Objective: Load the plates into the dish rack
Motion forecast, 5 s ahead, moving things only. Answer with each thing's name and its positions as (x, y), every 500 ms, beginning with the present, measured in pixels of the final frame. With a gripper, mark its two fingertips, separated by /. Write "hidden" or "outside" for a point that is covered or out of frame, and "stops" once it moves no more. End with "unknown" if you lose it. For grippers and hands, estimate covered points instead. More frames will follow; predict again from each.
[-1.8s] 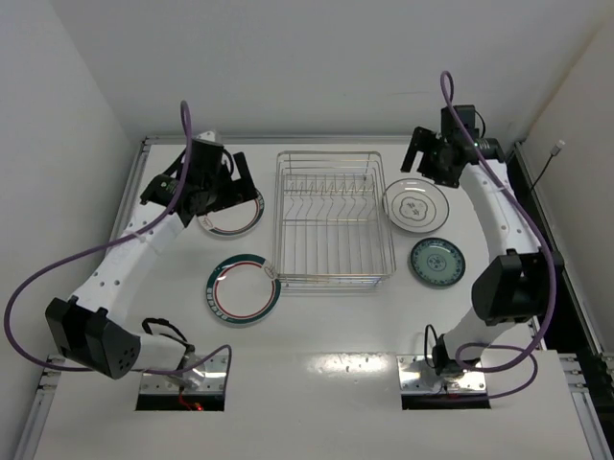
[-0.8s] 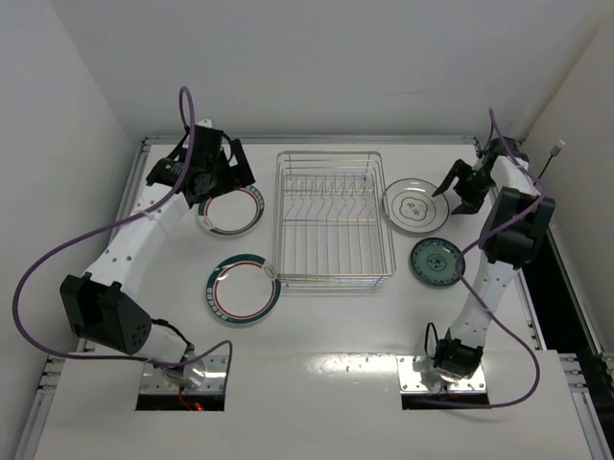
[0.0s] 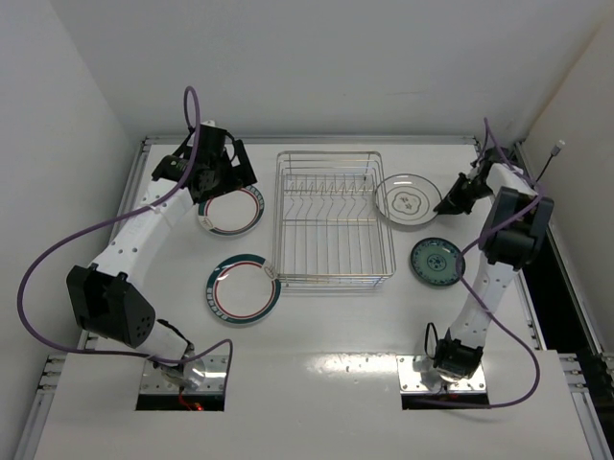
white plate with thin dark rim: (408, 199) (430, 166) (414, 164) (401, 161) (387, 171) (381, 171) (381, 164) (380, 172) (375, 179) (365, 190) (365, 188)
robot's left gripper: (220, 192)/(252, 180) (223, 195)/(256, 183) (225, 198)/(257, 185) (225, 198)/(257, 185) (227, 202)/(259, 189) stops
robot's right gripper: (436, 210)/(436, 211) (454, 166)/(455, 166) (420, 158)/(420, 158) (426, 149)/(426, 150) (413, 150)/(413, 150) (403, 161)/(403, 161) (403, 148)/(403, 148) (401, 153)/(401, 153) (393, 160)/(393, 160) (374, 171)/(376, 171) (387, 154)/(416, 155)

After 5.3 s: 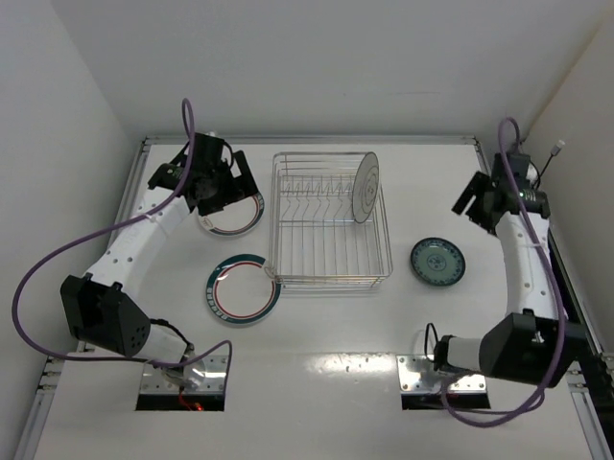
small green patterned plate: (437, 262) (437, 262) (437, 262) (432, 250) (437, 220) (429, 178) (389, 133) (364, 158) (360, 176) (358, 183) (357, 177)
robot's right gripper: (457, 210)/(483, 225) (454, 260)/(470, 283) (448, 271)/(456, 286) (449, 268)/(449, 268) (453, 250)/(453, 250) (452, 185)/(452, 185) (400, 141)/(400, 141) (382, 147)/(382, 147) (372, 171)/(372, 171) (371, 179)/(371, 179) (373, 169)/(373, 169)

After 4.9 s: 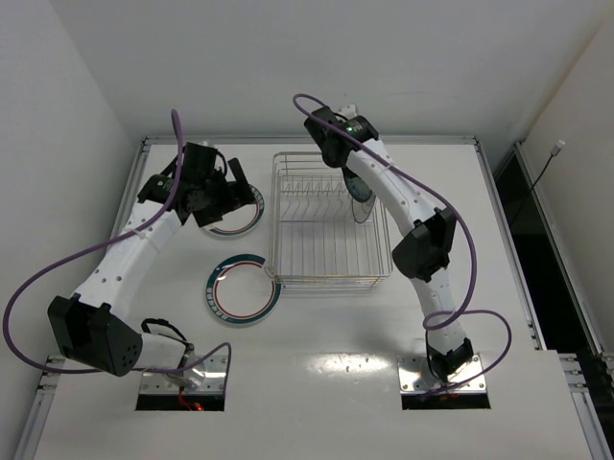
small green patterned plate: (357, 177) (361, 178) (354, 193) stops
robot's left gripper: (225, 216)/(256, 200) (229, 222)/(263, 209) (229, 228)/(264, 217) (225, 228)/(261, 218) (218, 233)/(253, 222) (210, 208)/(238, 188) (205, 218)/(225, 194) (218, 219)/(231, 201) (217, 215)/(229, 198) (175, 221)/(190, 199) (196, 227)/(207, 210)
robot's right gripper: (372, 170)/(372, 170) (377, 170)/(377, 170) (357, 194)/(357, 194) (346, 217)/(361, 215) (343, 190)/(367, 189) (342, 227)/(364, 223) (332, 219)/(354, 214) (334, 211)/(354, 208) stops

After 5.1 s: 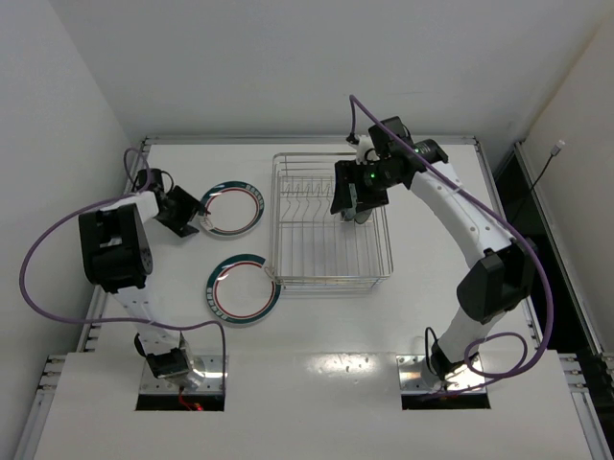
plate with teal and red rim: (230, 208) (233, 193) (236, 158) (261, 143) (289, 156) (304, 165) (304, 168) (304, 170) (304, 173) (306, 171) (323, 157)
robot's left gripper: (200, 227)/(209, 214) (214, 218)/(214, 218) (212, 173)/(212, 173) (241, 168)/(241, 168) (269, 182)/(269, 182) (274, 185)/(274, 185) (272, 185)/(272, 185) (273, 187)/(273, 187) (273, 188)/(273, 188) (274, 188)/(274, 188) (271, 184)/(274, 177)
robot's right gripper: (333, 210)/(353, 210) (334, 210)/(354, 209) (322, 195)/(339, 198) (306, 177)/(325, 184) (306, 179)/(322, 187) (312, 178)/(325, 184) (351, 161)/(366, 168) (343, 161)/(356, 168) (337, 160)/(350, 166) (319, 180)/(324, 182) (330, 171)/(331, 171)

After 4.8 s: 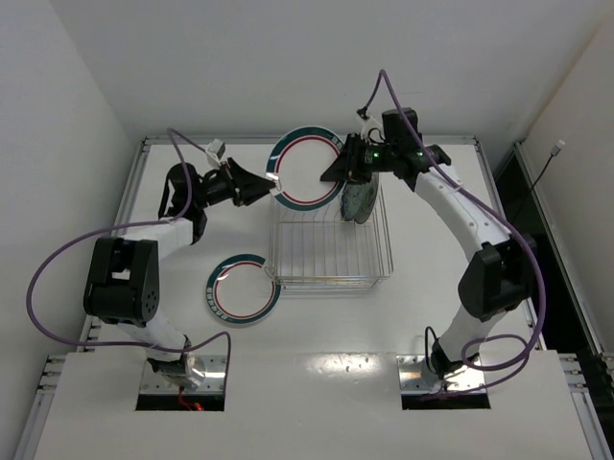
plate with teal and red rim: (307, 168) (343, 149) (355, 181) (353, 186) (348, 190) stops
plate with teal and red rim: (244, 288) (244, 288) (244, 288) (244, 288) (244, 288) (244, 288) (248, 286) (257, 277) (242, 242) (240, 217) (225, 179)
robot's left gripper: (275, 187)/(275, 185) (223, 187)/(235, 176) (191, 214)/(208, 202) (189, 224)/(210, 212) (203, 253)/(223, 242) (204, 275)/(223, 265) (214, 286)/(223, 280) (227, 280)/(229, 278) (216, 248)/(216, 248) (212, 225)/(212, 225) (202, 194)/(202, 194)
robot's right gripper: (323, 178)/(324, 178) (367, 154)/(368, 154) (365, 186)/(367, 186) (362, 188)/(363, 187) (343, 194)/(359, 193) (331, 162)/(359, 163) (339, 166)/(366, 166) (347, 162)/(373, 164) (328, 176)/(350, 178) (309, 197)/(323, 205) (303, 192)/(315, 200)

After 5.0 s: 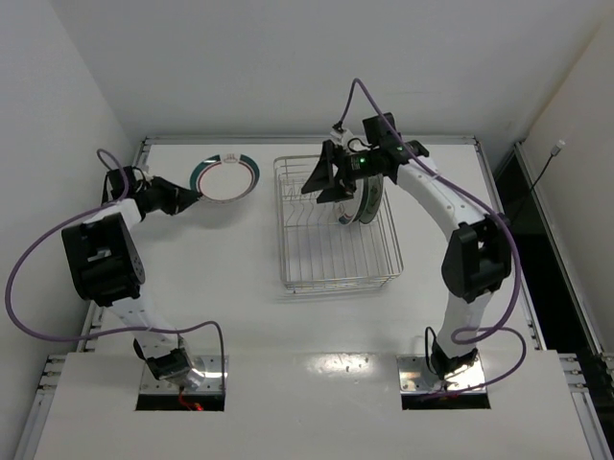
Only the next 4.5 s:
plate with teal and red rim: (224, 178) (223, 138) (271, 154) (276, 160) (277, 163) (292, 169) (325, 149) (347, 173) (347, 187) (340, 194)
robot's left gripper: (202, 194)/(202, 194) (214, 171)/(214, 171) (251, 184)/(251, 184) (252, 186)/(252, 186) (253, 189)/(253, 189) (266, 194)/(266, 194) (240, 183)/(245, 174) (225, 212)/(233, 202) stops
robot's right gripper: (303, 192)/(315, 200) (295, 169)/(305, 178) (293, 164)/(305, 172) (310, 162)/(324, 169) (311, 158)/(325, 164) (305, 174)/(306, 175) (333, 152)/(335, 153) (358, 173)/(360, 173) (355, 182)/(356, 182) (342, 184)/(353, 183)

